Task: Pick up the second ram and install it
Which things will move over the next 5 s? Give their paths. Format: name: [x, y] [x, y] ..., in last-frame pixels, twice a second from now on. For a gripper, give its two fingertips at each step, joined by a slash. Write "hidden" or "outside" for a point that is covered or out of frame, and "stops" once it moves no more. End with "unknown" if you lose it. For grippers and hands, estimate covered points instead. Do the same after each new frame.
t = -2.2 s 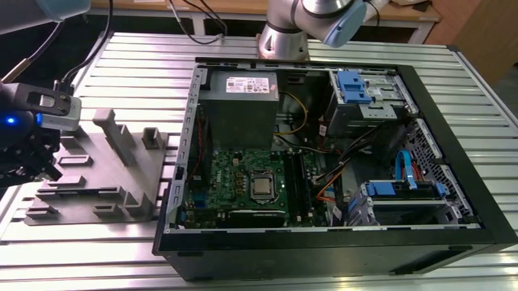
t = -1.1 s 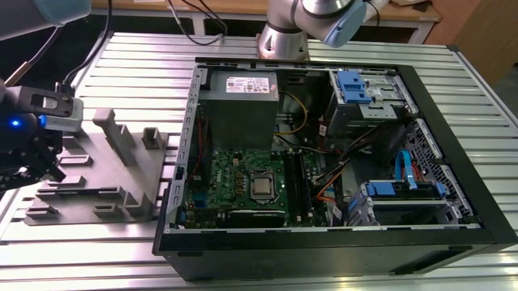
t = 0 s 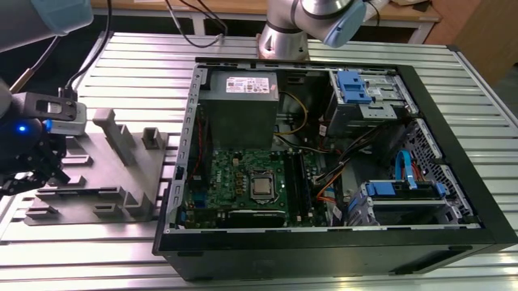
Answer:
gripper: [68, 193]/[68, 193] [70, 194]/[70, 194] [71, 194]/[71, 194] [72, 195]/[72, 195] [73, 196]/[73, 196] [74, 197]/[74, 197] [74, 197]/[74, 197] [74, 197]/[74, 197] [76, 193]/[72, 201] [78, 189]/[71, 205] [78, 190]/[72, 206]

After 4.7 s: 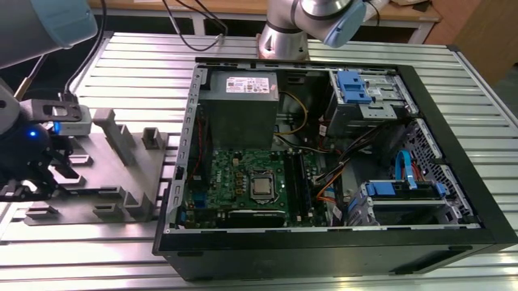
gripper: [78, 189]/[71, 205] [79, 191]/[73, 206] [81, 193]/[75, 208] [83, 193]/[78, 209] [84, 194]/[78, 209] [84, 194]/[78, 209] [83, 193]/[78, 209] [83, 194]/[78, 208] [81, 198]/[79, 203] stops

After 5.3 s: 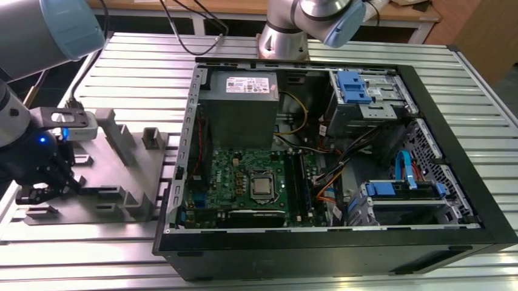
RAM stick: [79, 192] [79, 192] [79, 192] [79, 192] [77, 190] [74, 188] [71, 187] [68, 184] [65, 181] [61, 177] [58, 174]
gripper: [80, 200]/[80, 200] [80, 200]/[80, 200] [80, 200]/[80, 200] [79, 200]/[79, 200] [78, 199]/[78, 199] [76, 197]/[76, 197] [74, 195]/[74, 195] [72, 193]/[72, 193] [69, 191]/[69, 191] [65, 188]/[65, 188] [61, 184]/[61, 184]

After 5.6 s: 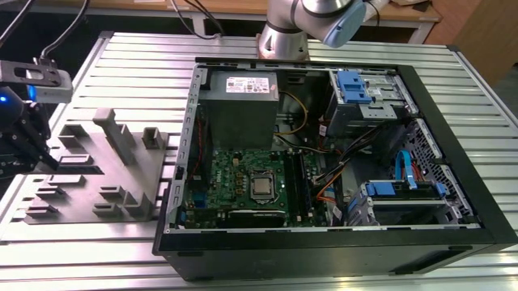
RAM stick: [54, 170] [48, 163] [42, 156] [39, 152] [35, 149] [32, 145] [28, 140] [23, 135] [18, 129] [14, 123] [9, 116]
gripper: [57, 180]/[57, 180] [47, 172]/[47, 172] [42, 167]/[42, 167] [38, 165]/[38, 165] [35, 161]/[35, 161] [30, 157]/[30, 157] [25, 153]/[25, 153] [20, 149]/[20, 149] [13, 143]/[13, 143] [5, 136]/[5, 136] outside

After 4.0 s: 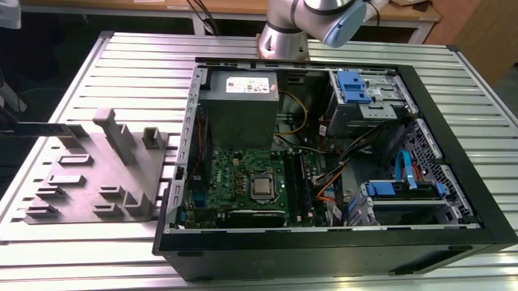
RAM stick: [18, 129] [14, 123] [9, 116] [5, 110] [1, 103] [0, 102] [0, 102] [3, 102] [11, 102] [25, 102] [39, 103]
gripper: [13, 143]/[13, 143] [5, 136]/[5, 136] outside outside outside outside outside outside [4, 117]/[4, 117] [18, 117]/[18, 117] [32, 117]/[32, 117]

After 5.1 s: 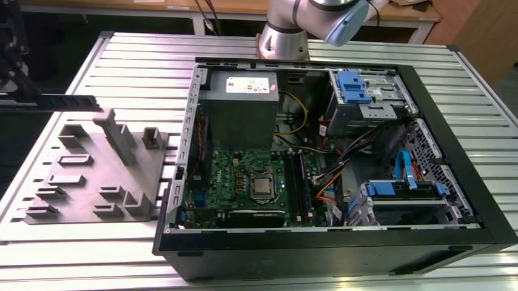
RAM stick: [41, 103] [53, 103] [65, 103] [79, 103] [94, 103] [110, 103] [126, 103] [143, 104] [159, 104] [175, 104] [188, 104]
gripper: [35, 117]/[35, 117] [47, 116]/[47, 116] [60, 116]/[60, 116] [74, 116]/[74, 116] [88, 116]/[88, 116] [104, 115]/[104, 115] [121, 115]/[121, 115] [138, 115]/[138, 115] [154, 114]/[154, 114] [169, 114]/[169, 114] [185, 114]/[185, 114]

